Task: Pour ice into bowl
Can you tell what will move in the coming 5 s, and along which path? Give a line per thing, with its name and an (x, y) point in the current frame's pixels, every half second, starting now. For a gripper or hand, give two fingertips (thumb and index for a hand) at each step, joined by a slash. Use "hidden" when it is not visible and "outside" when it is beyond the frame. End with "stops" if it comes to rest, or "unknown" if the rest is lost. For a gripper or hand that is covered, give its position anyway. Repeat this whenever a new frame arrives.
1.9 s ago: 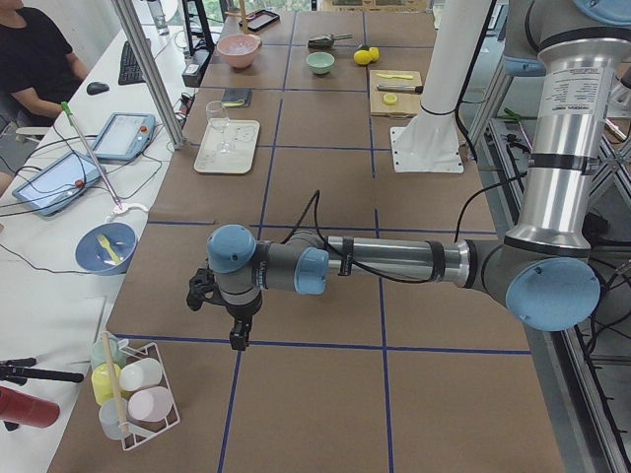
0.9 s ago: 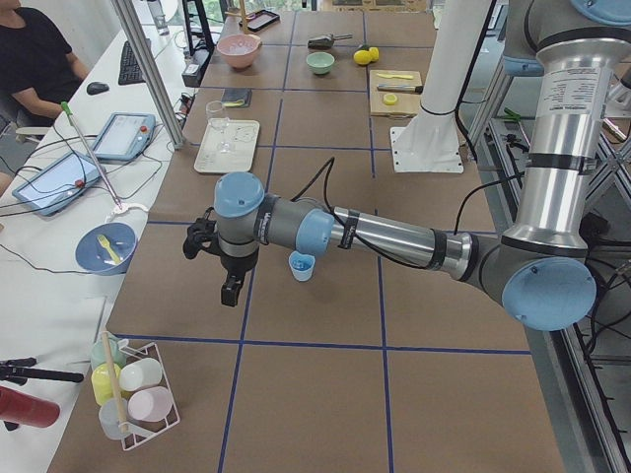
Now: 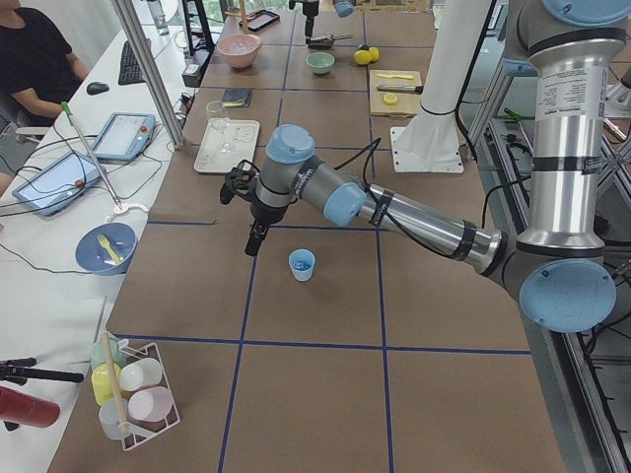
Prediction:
green bowl: (319, 62) (319, 62) (319, 62) (320, 62) (320, 61) (317, 61) (312, 86) (313, 114) (313, 139) (311, 158) (310, 173)
robot's left gripper: (250, 254)/(262, 227) (255, 253)/(265, 226) (259, 248)/(269, 221) (261, 246)/(271, 220) (266, 238)/(275, 213) (295, 231)/(300, 207) (312, 240)/(316, 215) (317, 245)/(320, 220) (329, 254)/(329, 230) (328, 269)/(328, 245) (325, 277)/(324, 253)
robot's right gripper: (309, 45)/(311, 38) (319, 53)/(321, 47) (323, 59)/(325, 52) (323, 61)/(325, 56) (323, 59)/(323, 59) (319, 56)/(319, 56) (316, 82)/(316, 82) (322, 113)/(322, 113) (317, 142)/(318, 142) (315, 162)/(315, 162) (317, 165)/(318, 163)

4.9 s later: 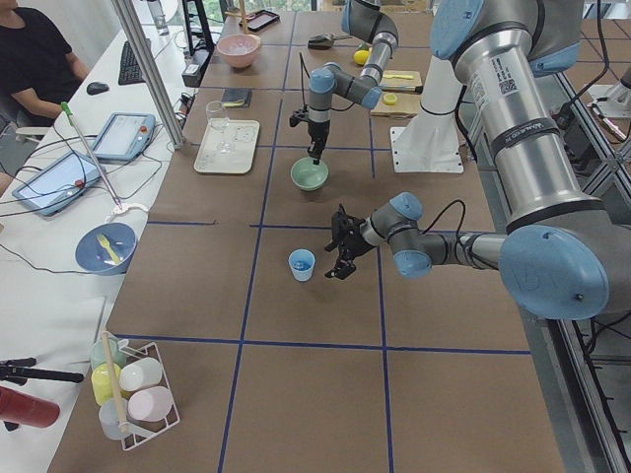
light blue cup: (302, 265) (302, 265) (302, 265) (301, 265) (301, 264) (300, 264) (299, 263) (298, 252) (297, 224) (296, 204) (294, 188)
hand on the left: outside outside outside outside outside outside outside outside (65, 62)/(72, 68) (73, 67)/(81, 73) (84, 75)/(93, 80)
robot's left gripper: (326, 276)/(326, 251) (318, 279)/(318, 256) (310, 278)/(310, 255) (305, 280)/(305, 257) (302, 280)/(302, 258) (300, 284)/(301, 261) (298, 280)/(300, 259) (294, 267)/(296, 251) (291, 237)/(296, 223) (287, 210)/(294, 202) (286, 191)/(294, 186)
robot's right gripper: (317, 165)/(318, 164) (314, 162)/(321, 153) (313, 147)/(323, 135) (314, 135)/(324, 122) (313, 130)/(322, 118) (314, 125)/(324, 113) (316, 122)/(325, 110) (319, 117)/(328, 106) (325, 106)/(332, 95) (322, 104)/(328, 94) (318, 104)/(324, 93)

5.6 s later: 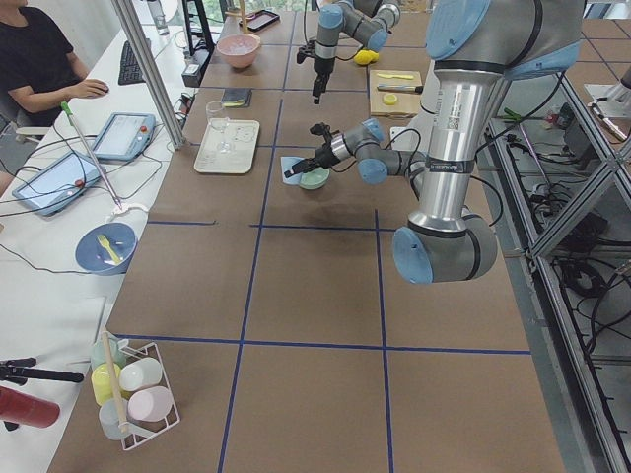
light blue cup: (292, 169) (300, 164) (305, 159) (305, 163) (305, 168) (306, 171) (305, 171) (305, 170) (304, 168) (303, 164) (301, 159)
robot's left gripper: (285, 177)/(293, 176) (294, 170)/(301, 174) (297, 161)/(305, 170) (296, 164)/(304, 177) (295, 166)/(304, 181) (296, 169)/(305, 184) (296, 167)/(305, 183) (295, 164)/(303, 180) (295, 164)/(303, 180) (294, 161)/(302, 177) (293, 161)/(300, 174)

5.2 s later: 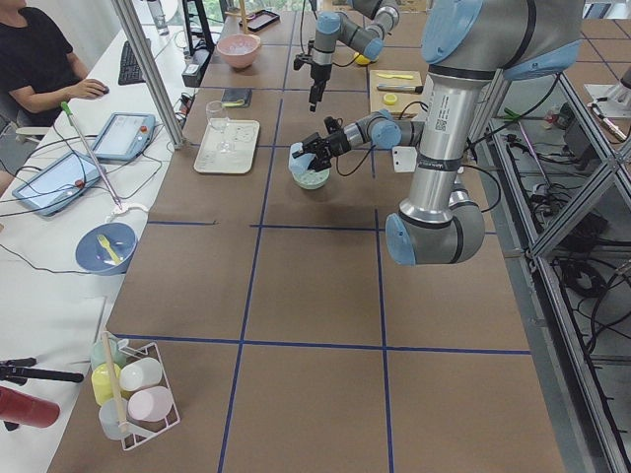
light blue cup: (301, 158) (301, 182) (302, 206) (303, 226) (304, 241) (304, 256) (303, 264) (304, 268) stops
robot's left gripper: (293, 159)/(299, 171) (292, 179)/(299, 186) (293, 209)/(303, 212) (296, 237)/(306, 234) (298, 255)/(305, 245) (300, 269)/(303, 253) (299, 278)/(302, 262) (301, 286)/(305, 263) (305, 281)/(311, 258) (310, 279)/(316, 256) (297, 269)/(308, 247)

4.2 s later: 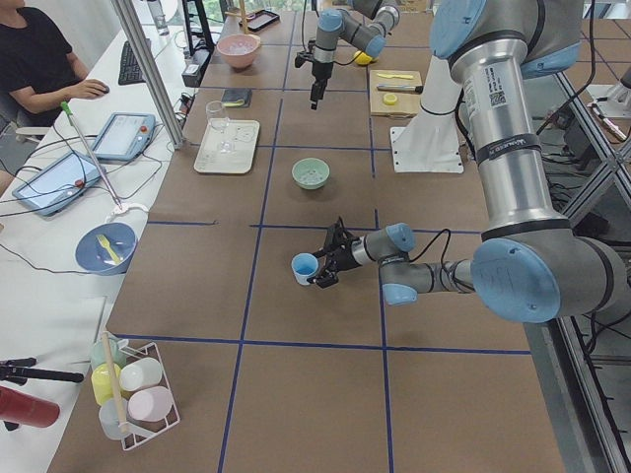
green bowl: (311, 173) (311, 173) (311, 173) (311, 173) (311, 173) (308, 166) (306, 159) (307, 136) (310, 105) (312, 74) (315, 66)
ice cubes: (311, 177) (311, 177) (311, 177) (311, 177) (311, 177) (309, 170) (307, 163) (308, 139) (310, 108) (312, 77) (315, 69)
robot's left gripper: (308, 280)/(313, 257) (308, 275)/(316, 252) (286, 264)/(298, 243) (260, 264)/(275, 245) (259, 278)/(274, 258) (262, 283)/(278, 261) (267, 288)/(284, 265) (277, 305)/(293, 279) (256, 312)/(274, 285) (247, 309)/(266, 281) (247, 310)/(266, 283)
robot's right gripper: (315, 110)/(320, 101) (318, 114)/(323, 104) (314, 126)/(320, 116) (306, 147)/(311, 134) (308, 165)/(313, 152) (315, 169)/(317, 162) (311, 160)/(312, 159) (308, 120)/(309, 119) (305, 87)/(305, 86) (312, 67)/(312, 66) (321, 56)/(322, 56)

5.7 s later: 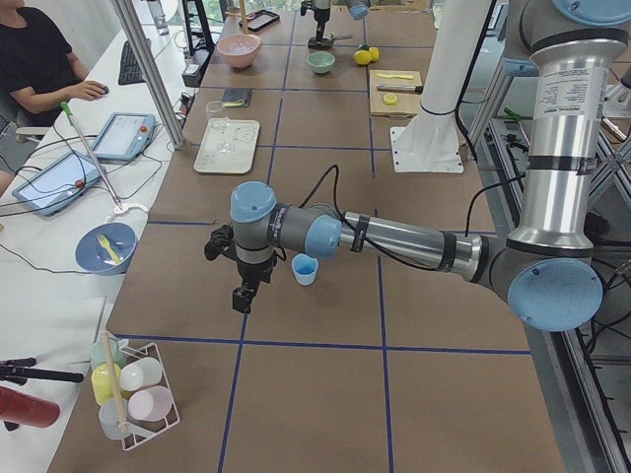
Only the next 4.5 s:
robot's left gripper: (247, 311)/(266, 283) (247, 312)/(265, 284) (246, 323)/(264, 293) (261, 333)/(274, 300) (271, 337)/(282, 304) (270, 338)/(282, 304) (269, 337)/(281, 303) stops
robot's right gripper: (320, 49)/(321, 42) (317, 27)/(316, 17) (322, 11)/(319, 3) (323, 9)/(320, 2) (323, 6)/outside (324, 4)/outside (320, 4)/outside stops

